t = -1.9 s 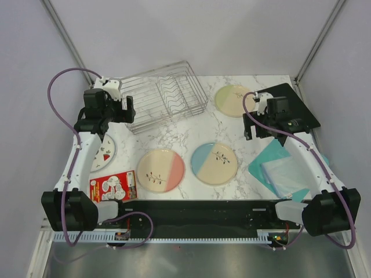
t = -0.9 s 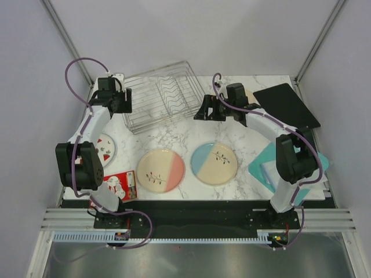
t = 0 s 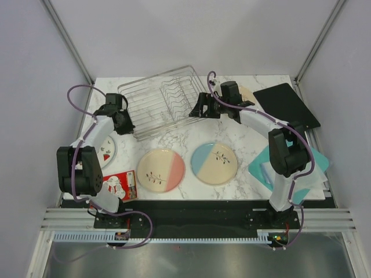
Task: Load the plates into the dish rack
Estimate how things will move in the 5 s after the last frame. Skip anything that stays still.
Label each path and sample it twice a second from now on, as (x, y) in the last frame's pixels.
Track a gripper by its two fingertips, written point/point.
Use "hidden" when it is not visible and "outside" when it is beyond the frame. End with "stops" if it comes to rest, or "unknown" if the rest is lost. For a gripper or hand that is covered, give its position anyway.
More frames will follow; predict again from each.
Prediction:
wire dish rack: (165, 101) (180, 102) (181, 103) (181, 103) (181, 103) (176, 105) (173, 106) (176, 104) (185, 103) stops
robot's left gripper: (132, 132)/(133, 131) (153, 135)/(166, 132) (133, 100)/(151, 103) (139, 81)/(149, 87) (144, 87)/(147, 89) (137, 96)/(138, 97) (135, 101)/(135, 102) (140, 111)/(140, 111) (151, 114)/(154, 115) (146, 109)/(155, 111) (143, 124)/(154, 126)
robot's right gripper: (190, 116)/(202, 116) (200, 118)/(213, 119) (203, 118)/(215, 123) (201, 116)/(212, 122) (201, 117)/(212, 122) (198, 115)/(208, 119) (200, 110)/(203, 111) (207, 104)/(210, 105) (213, 97)/(218, 98) (213, 95)/(223, 97) (252, 104)/(260, 110)

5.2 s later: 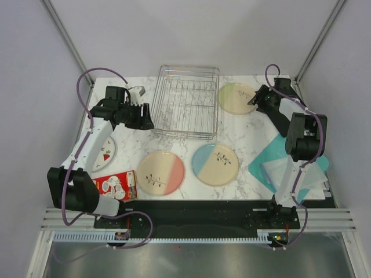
green and cream plate: (238, 98) (237, 98) (237, 98) (246, 102) (246, 104) (242, 107) (242, 107) (242, 107) (242, 107) (242, 114) (242, 122)
robot's left gripper: (142, 125)/(153, 127) (143, 127)/(154, 128) (143, 123)/(154, 124) (152, 117)/(161, 118) (179, 117)/(185, 117) (208, 113)/(213, 114) (222, 109)/(223, 110) (238, 115)/(239, 116) (236, 110)/(240, 112) (232, 96)/(237, 99) (230, 111)/(234, 114)
robot's right gripper: (249, 104)/(257, 110) (250, 102)/(257, 107) (255, 105)/(255, 105) (265, 106)/(265, 106) (267, 107)/(267, 107) (273, 100)/(273, 101) (264, 107)/(268, 112) (259, 112)/(263, 116) (247, 103)/(248, 104) (240, 123)/(240, 123) (245, 140)/(248, 142)

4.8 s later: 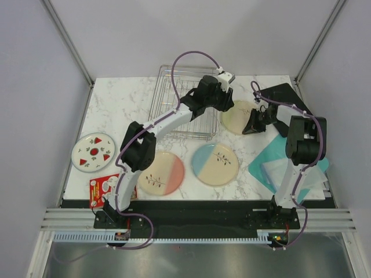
green and cream plate: (241, 118) (244, 127) (245, 128) (244, 128) (243, 128) (235, 129) (233, 129) (247, 130) (253, 131) stops
robot's left gripper: (229, 102)/(234, 105) (238, 121)/(240, 123) (236, 135)/(236, 135) (238, 138)/(238, 138) (240, 142)/(240, 142) (242, 145)/(242, 145) (240, 142)/(242, 144) (228, 135)/(236, 143) (227, 124)/(237, 133) (226, 127)/(236, 134) (230, 131)/(233, 132)
robot's right gripper: (243, 133)/(244, 133) (264, 124)/(269, 127) (264, 129)/(268, 132) (260, 127)/(262, 132) (259, 127)/(261, 132) (252, 126)/(253, 130) (250, 128)/(251, 129) (264, 129)/(264, 129) (274, 131)/(274, 131) (273, 131)/(273, 131) (269, 131)/(271, 132)

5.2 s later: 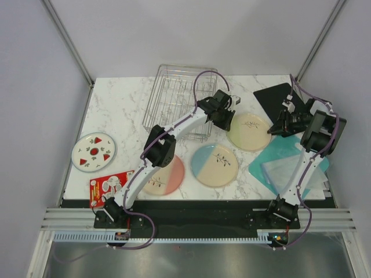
wire dish rack: (182, 103) (181, 103) (181, 103) (181, 103) (181, 103) (186, 101) (196, 99) stops
green and cream plate: (249, 132) (249, 135) (255, 128) (270, 103) (266, 78) (257, 65) (249, 65) (234, 67) (228, 68) (223, 72) (222, 76)
robot's left gripper: (228, 130)/(230, 131) (229, 129)/(230, 130) (233, 120)/(241, 127) (156, 60)/(160, 62) (128, 116)/(128, 116) (143, 130)/(143, 130) (166, 129)/(166, 129) (141, 128)/(158, 131) stops
robot's right gripper: (266, 133)/(268, 134) (260, 137)/(261, 138) (267, 131)/(267, 132) (283, 104)/(284, 104) (279, 78)/(281, 78) (265, 69)/(267, 69) (264, 70)/(267, 70) (234, 72)/(236, 72) (233, 69)/(236, 68) (228, 76)/(231, 75) (224, 79)/(227, 79)

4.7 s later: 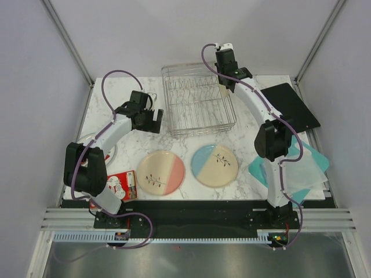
blue and cream plate: (214, 166) (214, 166) (214, 166) (214, 166) (215, 166) (216, 166) (222, 167) (228, 150) (225, 102) (226, 73) (226, 67)
robot's left gripper: (141, 127)/(159, 130) (141, 127)/(159, 130) (154, 142)/(162, 144) (181, 167)/(189, 168) (188, 165)/(198, 165) (193, 166)/(200, 166) (199, 164)/(204, 165) (189, 151)/(200, 157) (153, 119)/(172, 126) (142, 115)/(162, 118) (140, 118)/(159, 120)
robot's right gripper: (226, 77)/(229, 77) (223, 75)/(232, 74) (248, 97)/(262, 96) (236, 155)/(243, 155) (234, 159)/(239, 160) (232, 160)/(237, 164) (232, 167)/(232, 167) (242, 149)/(242, 148) (237, 96)/(240, 94) (234, 65)/(237, 65) (229, 65)/(232, 65)

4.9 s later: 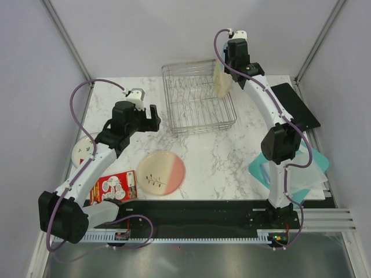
blue and cream plate: (227, 67) (223, 69) (220, 72) (219, 76) stops
pink and cream plate: (161, 173) (161, 173) (161, 173) (161, 173) (161, 173) (163, 174) (175, 179) (183, 174) (186, 170) (190, 169) (191, 125)
robot's left gripper: (140, 118)/(159, 119) (141, 123)/(160, 123) (140, 123)/(158, 123) (134, 131)/(153, 132) (130, 150)/(146, 155) (136, 162)/(147, 167) (158, 167)/(160, 168) (163, 168)/(163, 168) (164, 169)/(164, 169) (163, 169)/(166, 169) (150, 144)/(161, 145)
robot's right gripper: (230, 64)/(233, 64) (224, 66)/(227, 66) (218, 75)/(221, 74) (216, 70)/(226, 70) (216, 110)/(231, 108) (209, 138)/(221, 137) (210, 151)/(223, 151) (203, 162)/(213, 163) (198, 161)/(204, 165) (201, 166)/(202, 166) (208, 133)/(209, 133)

